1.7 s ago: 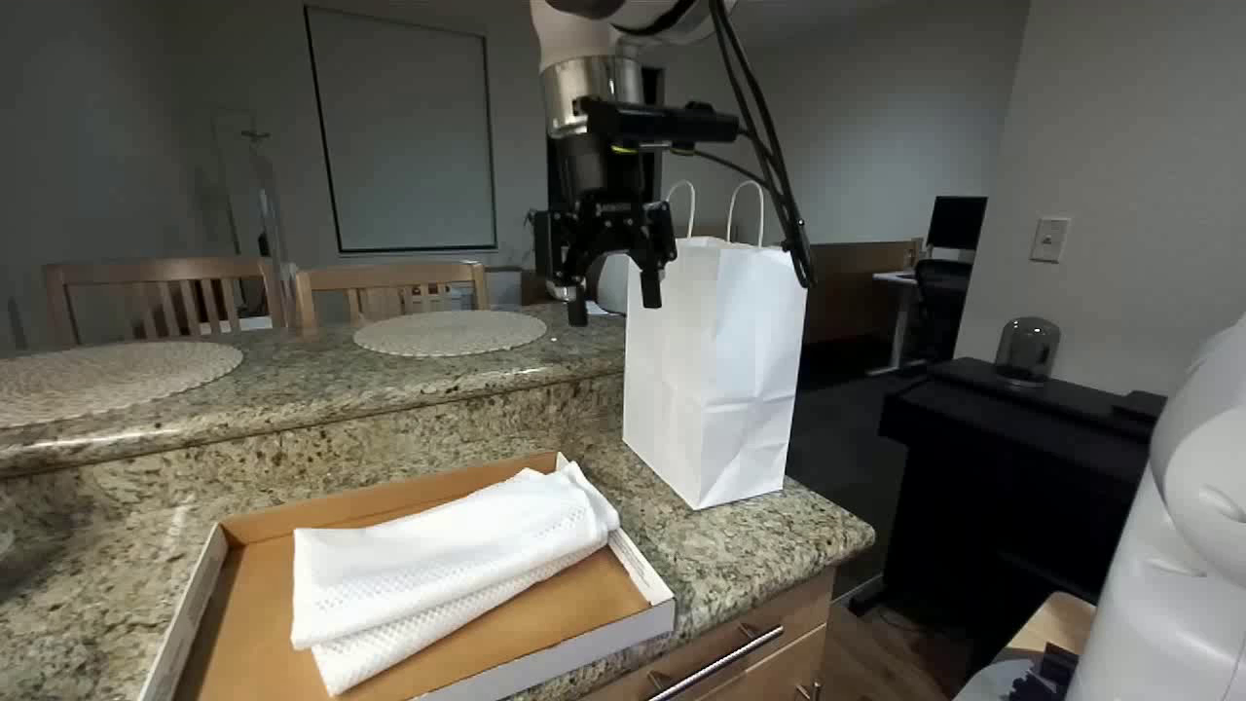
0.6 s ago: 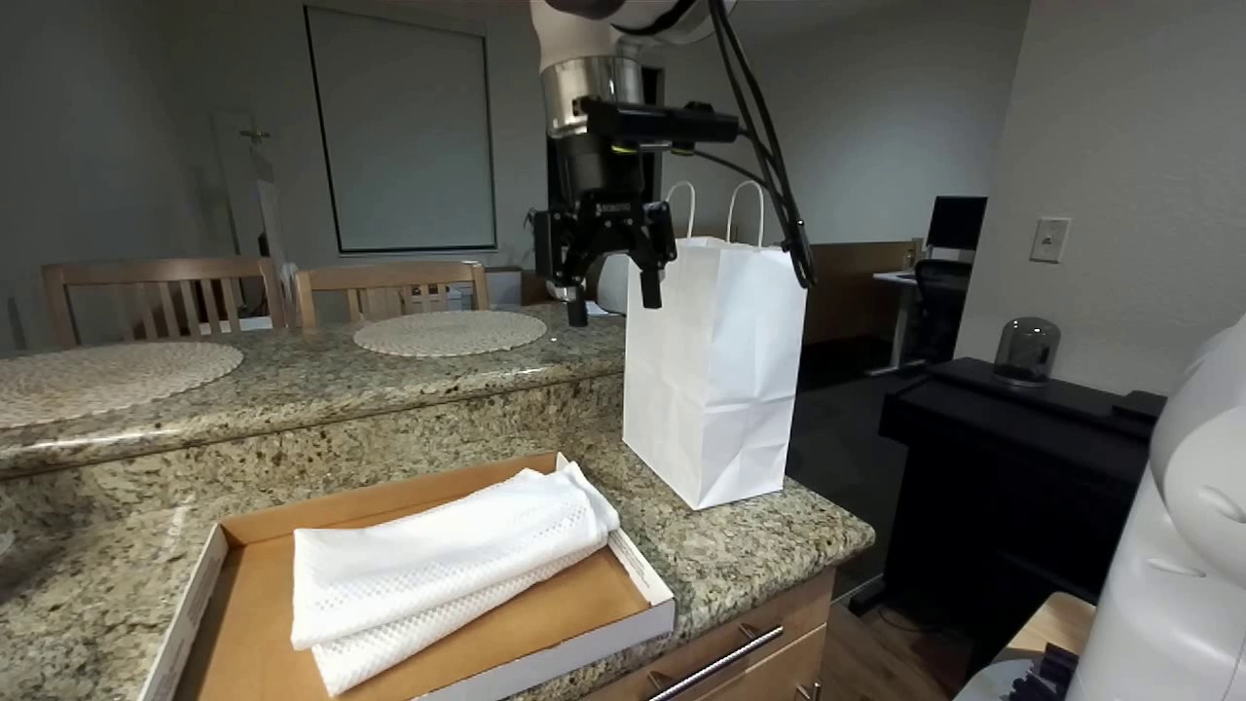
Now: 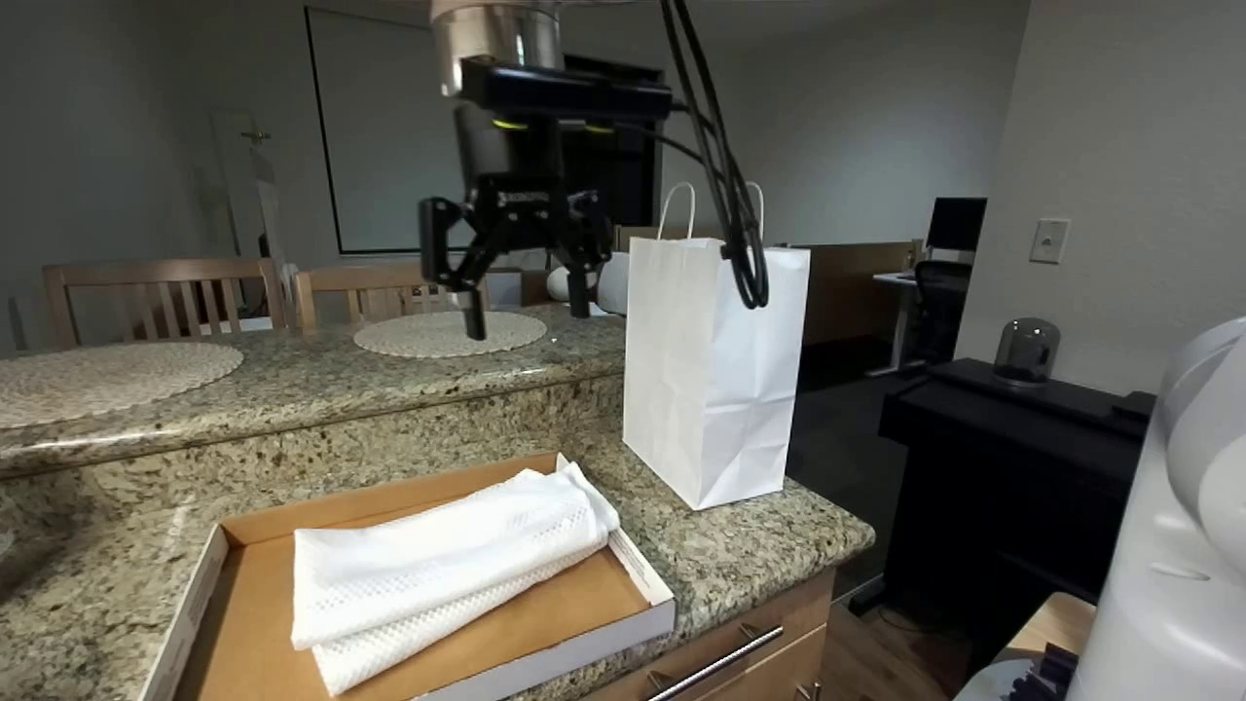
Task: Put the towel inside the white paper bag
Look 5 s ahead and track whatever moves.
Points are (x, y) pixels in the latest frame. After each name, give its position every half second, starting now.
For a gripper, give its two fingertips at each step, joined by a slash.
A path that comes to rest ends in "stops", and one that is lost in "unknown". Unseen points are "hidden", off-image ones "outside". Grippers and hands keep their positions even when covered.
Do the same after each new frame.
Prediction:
gripper: (583, 315)/(490, 336) (490, 450)/(359, 464) (484, 618)/(358, 604) (539, 631)/(433, 590) (507, 626)/(417, 573) (486, 592)/(443, 520) (532, 620)/(499, 551) (540, 557)/(516, 492) (530, 542)/(509, 476) (531, 569)/(508, 504) (533, 556)/(516, 517)

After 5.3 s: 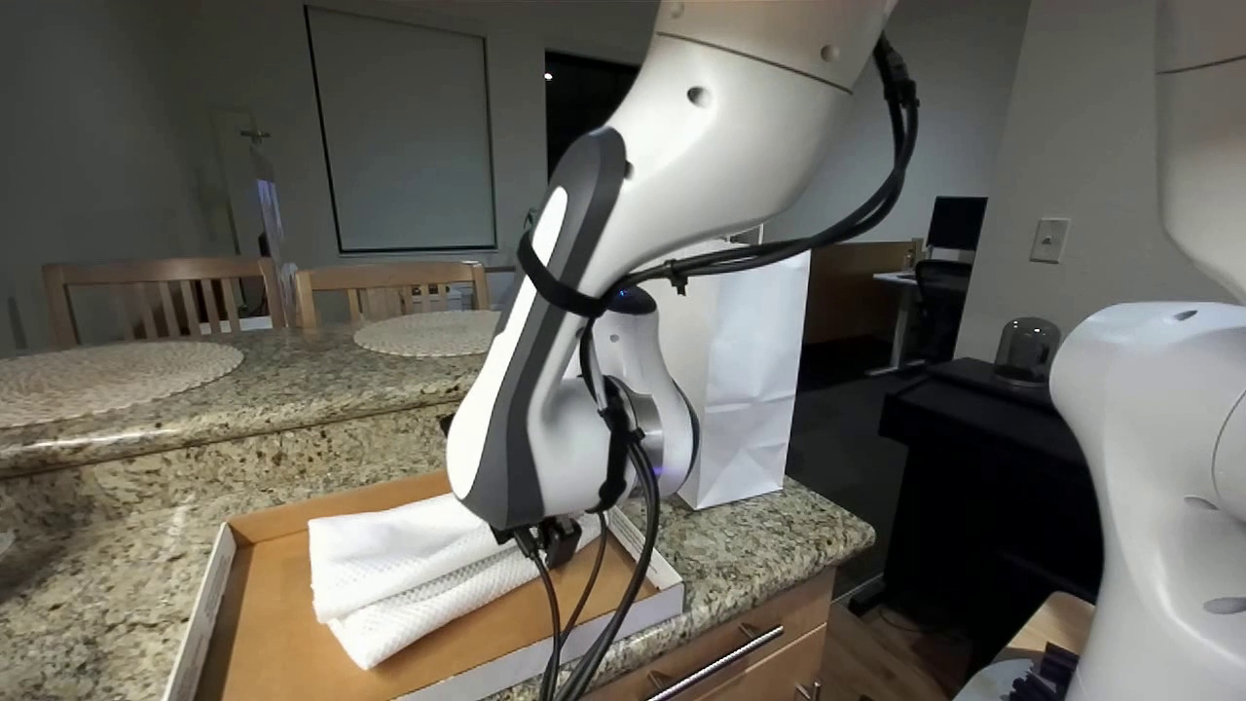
white folded towel: (458, 535) (408, 546) (405, 561) (398, 550) (406, 570) (391, 563) (338, 445) (426, 240) (533, 152) (639, 96) (745, 41)
white mesh towel: (465, 573) (423, 602) (434, 613) (437, 616) (459, 619) stops
shallow cardboard tray: (417, 590) (395, 599) (401, 613) stops
gripper: (529, 546)/(518, 525) (492, 530)/(488, 526) (521, 551)/(515, 549) (516, 523)/(509, 521) (519, 529)/(512, 528) (510, 512)/(502, 512) (464, 381)/(457, 380) (514, 177)/(508, 176) (644, 38)/(639, 37) outside outside

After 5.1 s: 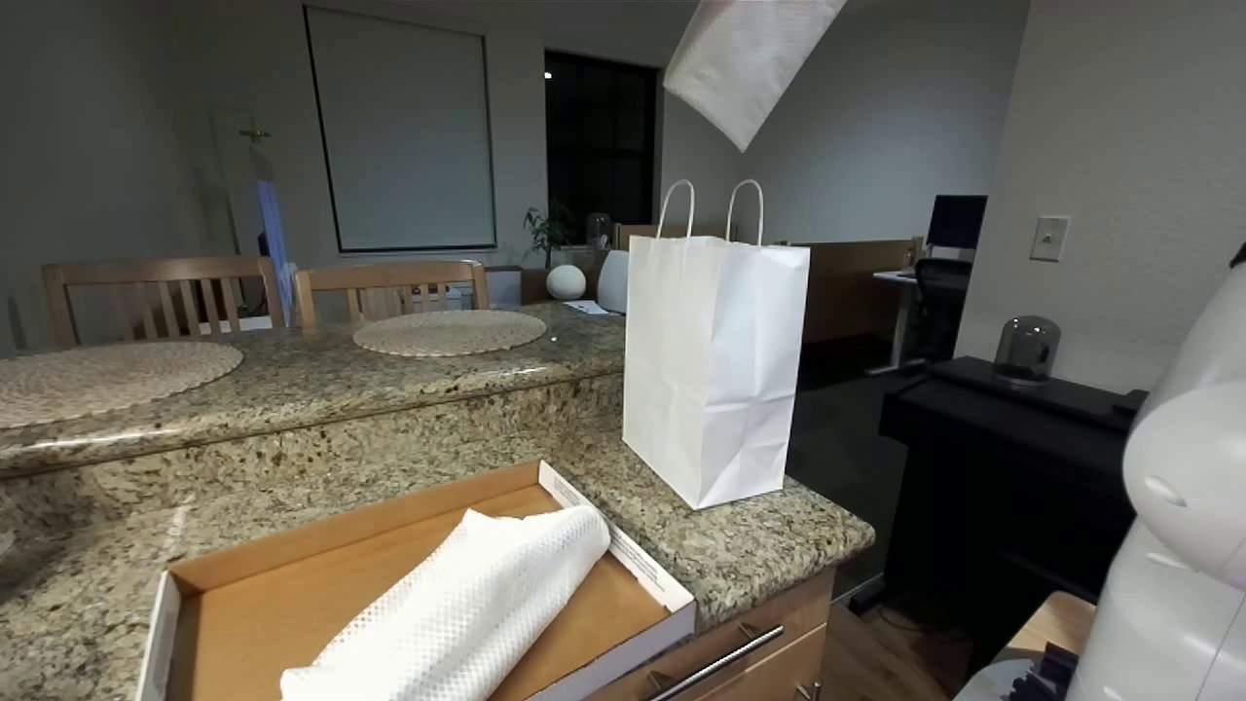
white folded towel: (759, 33) (751, 69) (741, 100) (729, 130) (718, 160) (708, 157) (699, 149) (690, 141) (688, 184) (685, 224) hidden
gripper: outside (771, 33)/(768, 32) (733, 14)/(730, 13) (714, 72)/(710, 71) (739, 77)/(734, 77) (717, 92)/(712, 91) (694, 56)/(688, 55) (702, 58)/(696, 58) (709, 99)/(704, 99) (699, 133)/(692, 133) (715, 112)/(678, 111)

